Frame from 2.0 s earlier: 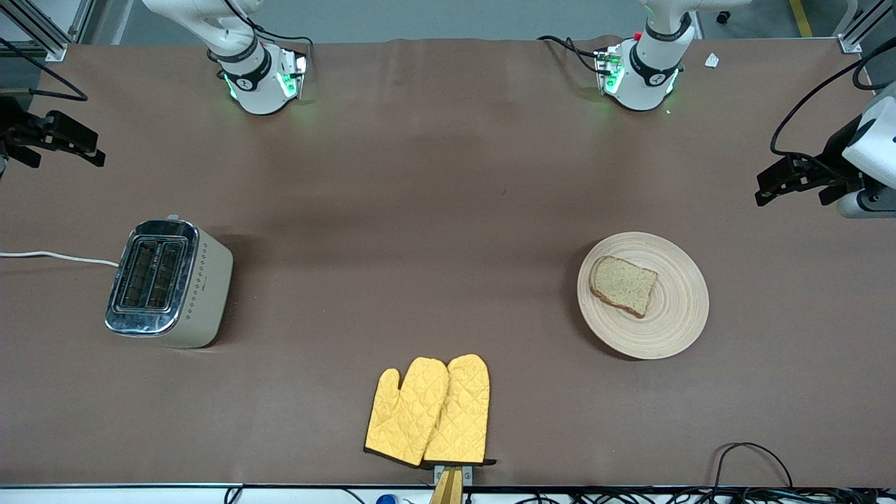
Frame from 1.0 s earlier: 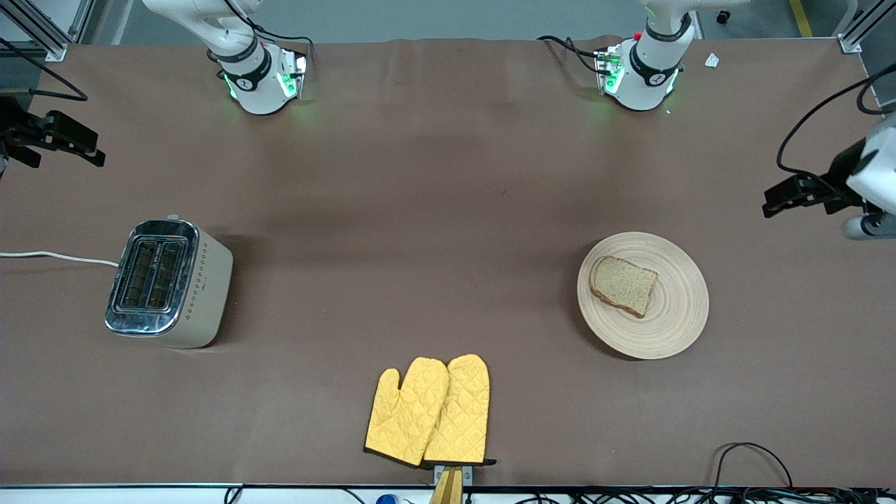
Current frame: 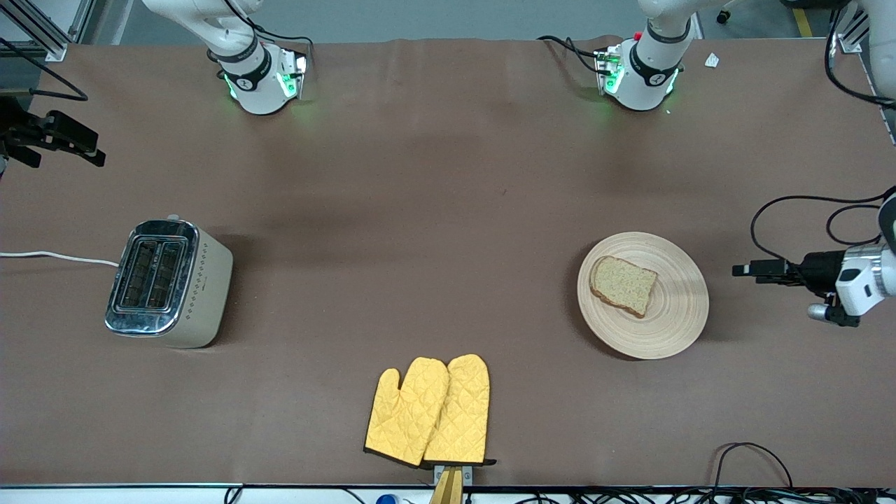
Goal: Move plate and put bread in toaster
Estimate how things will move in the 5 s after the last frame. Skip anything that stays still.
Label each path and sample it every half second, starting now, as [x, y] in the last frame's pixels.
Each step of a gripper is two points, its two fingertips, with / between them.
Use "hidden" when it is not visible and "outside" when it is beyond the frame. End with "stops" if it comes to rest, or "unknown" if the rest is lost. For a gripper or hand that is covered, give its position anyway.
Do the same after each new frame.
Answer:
round wooden plate: [643, 295] [643, 295] [643, 295] [643, 295] [629, 293] [563, 299] [474, 325] [409, 308] [357, 279] [349, 271] [353, 270]
slice of bread: [623, 286] [623, 286] [623, 286] [623, 286] [610, 281] [545, 288] [455, 316] [392, 300] [343, 270] [335, 262] [339, 263]
robot's left gripper: [734, 272]/[756, 279] [709, 287]/[723, 293] [693, 294]/[703, 299] [689, 296]/[693, 300] [680, 298]/[682, 299] [616, 306]/[616, 307] [531, 324]/[532, 325] [456, 306]/[458, 307] [410, 279]/[412, 280] [399, 270]/[401, 271] [401, 269]/[404, 270]

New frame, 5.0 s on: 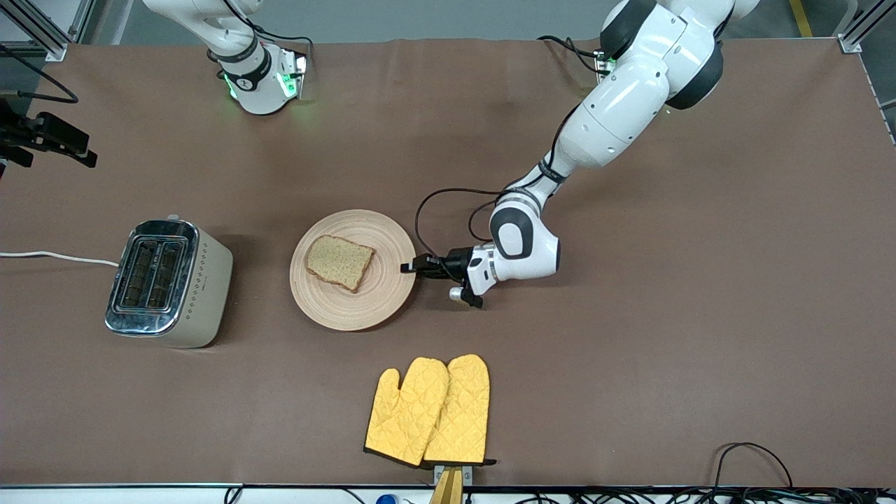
robot's left gripper: [400, 269]/[404, 271] [428, 293]/[446, 302] [518, 313]/[543, 320] [646, 300]/[683, 312] [726, 278]/[777, 289] [758, 229]/[819, 231] [747, 222]/[809, 225] [760, 203]/[826, 205] [757, 198]/[820, 201] stops
robot's right gripper: [34, 162]/[93, 162] [49, 164]/[106, 163] [119, 205]/[168, 199] [221, 236]/[265, 239] [275, 252]/[313, 261] [296, 252]/[331, 262] [303, 251]/[330, 258] [302, 252]/[323, 259] stops

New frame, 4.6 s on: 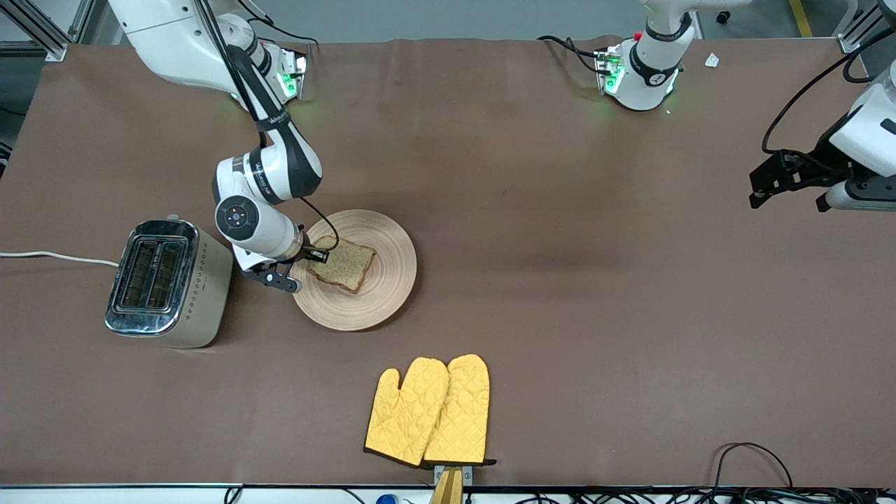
slice of bread: [339, 263] [340, 263] [341, 263] [327, 263] [288, 261] [239, 260] [197, 254] [157, 245] [138, 245] [135, 252] [132, 253]
robot's right gripper: [308, 254]/[318, 257] [310, 256]/[316, 258] [312, 257]/[313, 257] [306, 249]/[307, 249] [267, 245]/[268, 245] [220, 233]/[221, 233] [176, 241]/[177, 241] [129, 240]/[130, 240] [114, 244]/[115, 244] [112, 253]/[113, 253] [108, 251]/[109, 251]

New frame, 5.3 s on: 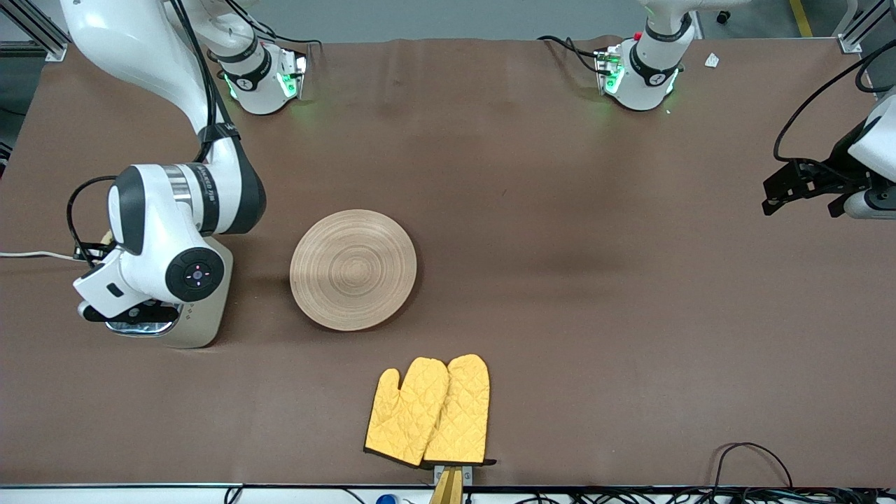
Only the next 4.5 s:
slice of bread: [129, 252] [127, 252] [129, 253] [132, 255] hidden hidden hidden [154, 279] stops
robot's right gripper: [106, 250]/[107, 251] [105, 251]/[106, 251] [106, 252]/[107, 252] [108, 252]/[109, 252] [117, 251]/[118, 252] [146, 263]/[147, 263] [146, 279]/[170, 279] [137, 268]/[192, 273] [93, 226]/[151, 234] [9, 187]/[72, 191]

